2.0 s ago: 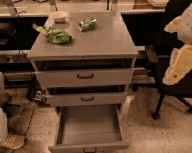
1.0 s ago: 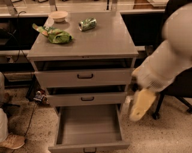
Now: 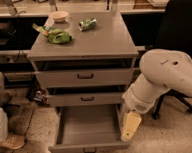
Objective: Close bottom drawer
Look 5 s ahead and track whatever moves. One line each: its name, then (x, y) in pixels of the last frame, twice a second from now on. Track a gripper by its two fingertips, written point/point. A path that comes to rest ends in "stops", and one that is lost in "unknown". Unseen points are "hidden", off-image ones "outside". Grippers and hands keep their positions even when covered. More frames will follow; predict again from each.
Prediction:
robot gripper with yellow fingers: (123, 97)/(124, 140) (122, 111)/(119, 147) (118, 126)/(111, 152) (116, 134)/(109, 152) (115, 138)/(109, 152) (114, 140)/(109, 152) (113, 144)/(107, 152) (109, 150)/(104, 152) (108, 150)/(103, 152) (108, 149)/(103, 152) (107, 146)/(103, 152)

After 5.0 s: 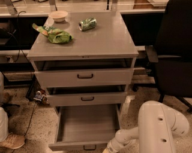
grey drawer with black handle: (89, 127) (89, 125) (89, 123) (89, 121) (89, 119) (89, 118) (89, 117) (89, 115) (89, 113) (89, 112) (88, 111)
robot gripper with yellow fingers: (107, 146)/(103, 152) (106, 144)/(102, 150) (104, 140)/(100, 145) (102, 138)/(99, 142) (100, 135)/(97, 139) (99, 132)/(96, 135) (99, 128)/(96, 132) (100, 125)/(97, 129) (104, 119)/(102, 123) (104, 116)/(103, 119) (105, 113)/(104, 116)

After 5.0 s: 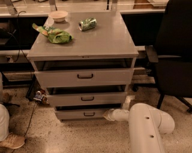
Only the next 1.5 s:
robot gripper with yellow fingers: (105, 113)/(104, 116) (107, 113)/(105, 116) (110, 115)/(108, 118) (113, 117)/(111, 120)

